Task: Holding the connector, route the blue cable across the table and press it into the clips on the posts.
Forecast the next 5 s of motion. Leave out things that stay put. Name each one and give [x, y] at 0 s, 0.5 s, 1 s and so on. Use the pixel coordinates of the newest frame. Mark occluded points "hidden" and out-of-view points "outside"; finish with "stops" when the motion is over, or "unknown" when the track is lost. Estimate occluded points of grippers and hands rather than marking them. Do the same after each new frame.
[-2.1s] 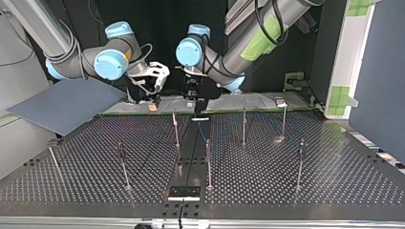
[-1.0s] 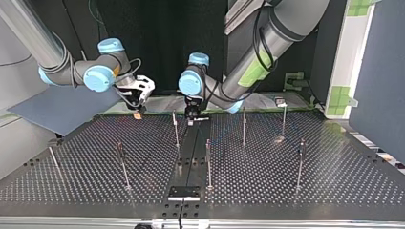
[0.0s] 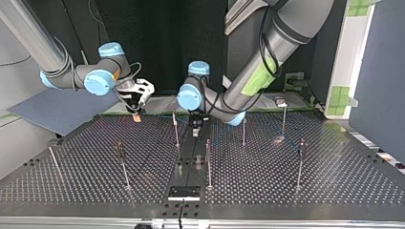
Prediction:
robot's left gripper: [196, 131] [192, 121] [190, 106] [196, 103] stops

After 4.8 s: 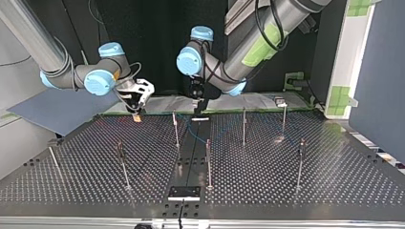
orange connector: [137, 118] [137, 118] [137, 118] [137, 118] [137, 118] [137, 118] [137, 118] [137, 118] [136, 118] [133, 119] [129, 122]

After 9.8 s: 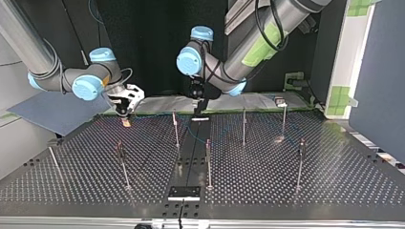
robot's left gripper: [196, 103] [196, 103] [196, 103] [196, 103] [196, 103] [196, 103] [196, 103] [197, 101] [198, 99] [192, 96] [191, 96]
robot's right gripper: [130, 119] [130, 119] [130, 119] [130, 119] [130, 119] [130, 119] [130, 119] [130, 119] [130, 119] [136, 115] [137, 114]

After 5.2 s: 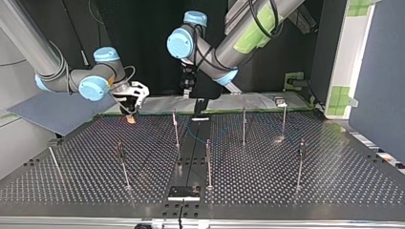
blue cable: [227, 125] [226, 125] [226, 125] [225, 125] [225, 125] [224, 125] [223, 125] [223, 125] [222, 126] [221, 126] [219, 127]
orange connector: [131, 120] [129, 119] [126, 119] [124, 119] [123, 121] [122, 122] [121, 124] [120, 126] [119, 128] [117, 130] [111, 139]
robot's left gripper: [188, 94] [168, 97] [169, 105] [168, 103] [158, 105] [159, 112] [157, 120] [159, 120] [157, 121] [158, 128] [154, 128]
robot's right gripper: [135, 115] [127, 126] [129, 117] [128, 116] [127, 117] [127, 119] [127, 119] [125, 123] [126, 123] [122, 127] [116, 136]

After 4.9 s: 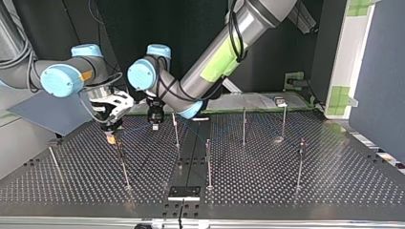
orange connector: [111, 139] [110, 139] [114, 136] [117, 132] [116, 133] [113, 135] [112, 135] [110, 136] [110, 136] [112, 136] [113, 135]
robot's left gripper: [155, 129] [148, 123] [153, 116] [150, 114] [146, 114] [146, 113] [144, 112] [151, 108] [150, 103] [145, 93] [156, 92]
robot's right gripper: [116, 136] [115, 135] [122, 131] [124, 128] [121, 128] [118, 131] [116, 132] [115, 132] [115, 132] [118, 131] [119, 131]

